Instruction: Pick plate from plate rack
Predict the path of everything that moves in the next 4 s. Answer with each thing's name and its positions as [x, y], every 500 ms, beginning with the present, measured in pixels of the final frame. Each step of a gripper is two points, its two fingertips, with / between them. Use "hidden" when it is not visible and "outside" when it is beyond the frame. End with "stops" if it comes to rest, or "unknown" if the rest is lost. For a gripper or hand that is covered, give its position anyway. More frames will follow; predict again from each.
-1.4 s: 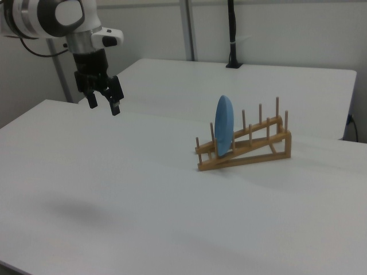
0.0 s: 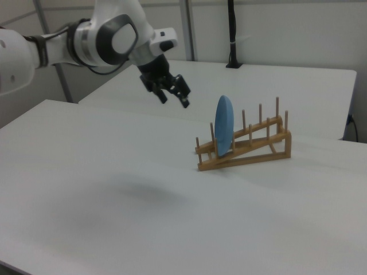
blue plate: [224, 126] [224, 126] [224, 126] [221, 118] [213, 99] [203, 83] [150, 130] [120, 175] [111, 199]
black robot gripper: [164, 103]/[186, 107] [188, 111]/[205, 114] [211, 119]/[223, 121] [223, 117]/[230, 118] [218, 101]/[223, 102] [212, 88]/[215, 88] [167, 129]/[170, 129] [145, 170]/[148, 170] [140, 192]/[143, 192]

